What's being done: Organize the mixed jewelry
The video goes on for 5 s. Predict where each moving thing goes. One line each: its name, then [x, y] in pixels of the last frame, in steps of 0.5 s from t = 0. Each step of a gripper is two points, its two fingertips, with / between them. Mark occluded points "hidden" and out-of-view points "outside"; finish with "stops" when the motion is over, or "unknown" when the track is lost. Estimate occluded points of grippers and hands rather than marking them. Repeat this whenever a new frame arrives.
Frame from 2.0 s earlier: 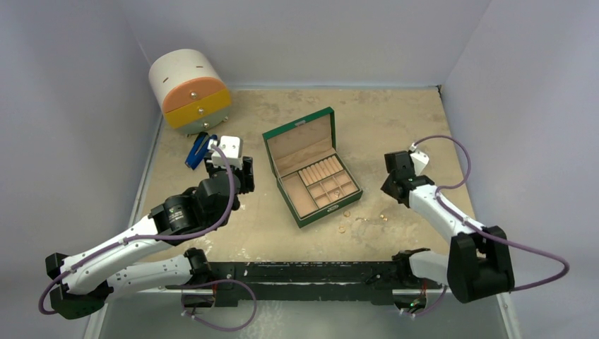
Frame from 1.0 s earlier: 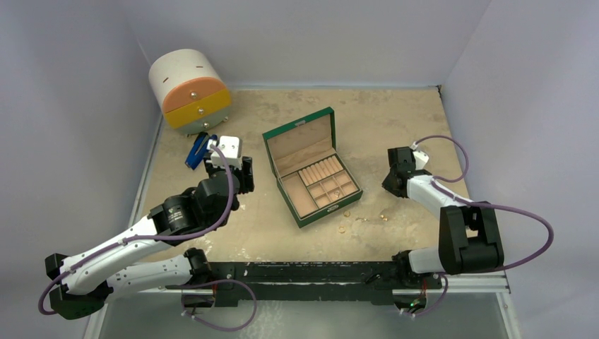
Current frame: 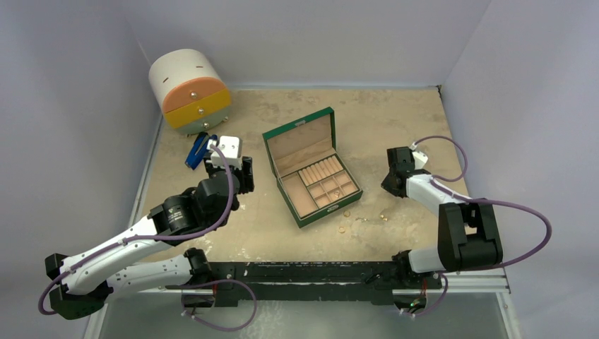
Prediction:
small silver earring: hidden hidden [379, 182] [358, 178] [343, 182] [337, 190] [334, 193] stops
robot's right gripper: [390, 188]/[390, 188] [391, 183]/[391, 183] [386, 176]/[386, 176] [357, 176]/[357, 176] [340, 180]/[340, 180] [336, 187]/[336, 187] [334, 189]/[334, 189] [334, 193]/[337, 192] [339, 188]/[344, 188] [358, 192]/[364, 193] [366, 210]/[371, 212]

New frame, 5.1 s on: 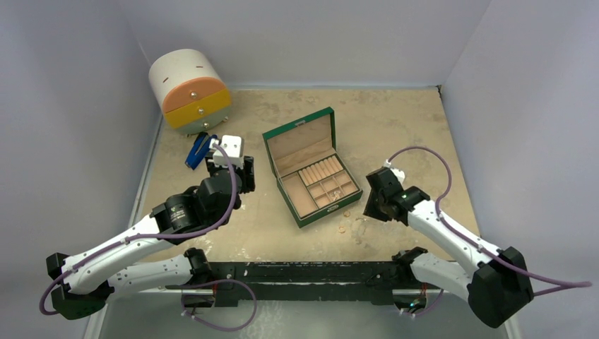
tiny stud earring: [365, 220] [365, 220] [365, 220] [365, 219] [364, 211] [359, 195] [353, 189] [350, 188] stops
robot's right gripper: [366, 212]/[371, 214] [366, 214]/[371, 216] [368, 216]/[370, 217] [369, 217]/[369, 217] [369, 206]/[369, 206] [364, 186]/[364, 186] [357, 182]/[357, 182] [353, 181]/[353, 181] [351, 180]/[353, 180] [360, 184]/[363, 185] [363, 205]/[366, 206]

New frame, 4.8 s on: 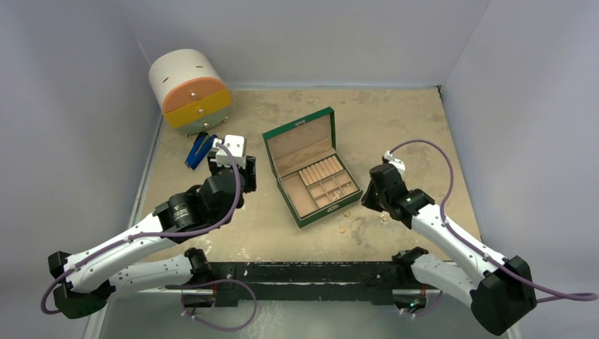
tiny stud earring: [358, 218] [358, 218] [358, 218] [358, 218] [358, 218] [358, 211] [356, 197] [351, 189] [347, 188] stops
robot's right gripper: [363, 199]/[366, 200] [363, 211]/[366, 212] [361, 213]/[365, 214] [358, 215]/[361, 216] [359, 216]/[359, 216] [361, 211]/[361, 211] [360, 189]/[360, 189] [353, 184]/[353, 184] [350, 185]/[350, 185] [350, 183]/[354, 184] [370, 193]/[373, 195]

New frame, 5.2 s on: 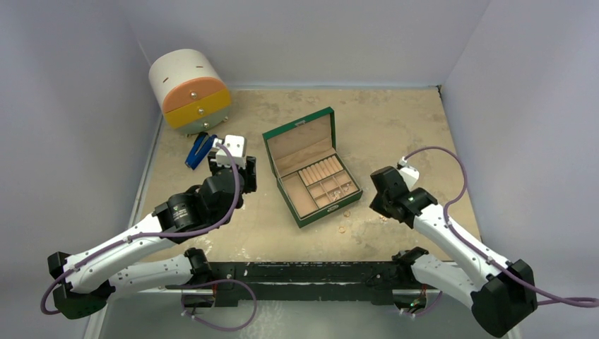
robot's right gripper: [375, 204]/[379, 206] [379, 211]/[383, 214] [380, 213]/[383, 215] [381, 214]/[383, 215] [382, 216]/[382, 216] [378, 206]/[378, 206] [352, 186]/[352, 186] [325, 183]/[325, 183] [312, 188]/[312, 188] [308, 186]/[310, 186] [328, 180]/[333, 180]

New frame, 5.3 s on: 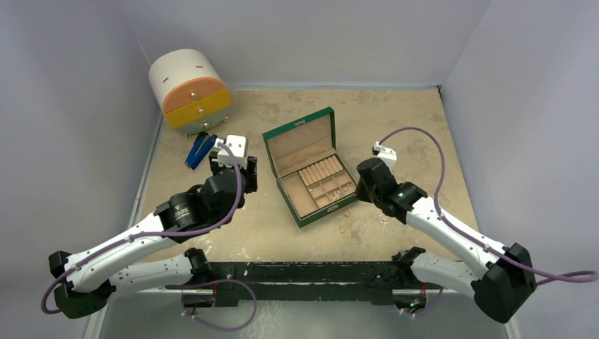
robot's right gripper: [358, 188]/[363, 189] [379, 202]/[384, 205] [383, 208]/[387, 211] [387, 213]/[392, 216] [389, 216]/[392, 219] [389, 216]/[391, 218] [388, 216]/[390, 217] [389, 217]/[389, 217] [382, 202]/[382, 202] [359, 187]/[359, 187] [327, 182]/[327, 182]

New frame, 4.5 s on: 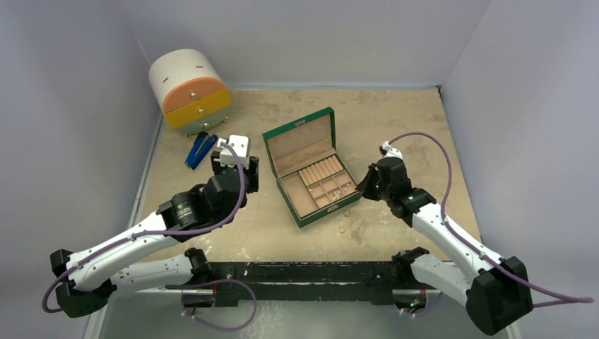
robot's right gripper: [358, 187]/[358, 187] [327, 182]/[327, 182] [315, 181]/[315, 181] [315, 185]/[315, 185] [314, 185]/[317, 184] [319, 179]/[323, 178] [341, 196]/[346, 195] [345, 216]/[350, 215] [342, 218]/[346, 218] [344, 226]/[347, 226] [343, 229]/[345, 229]

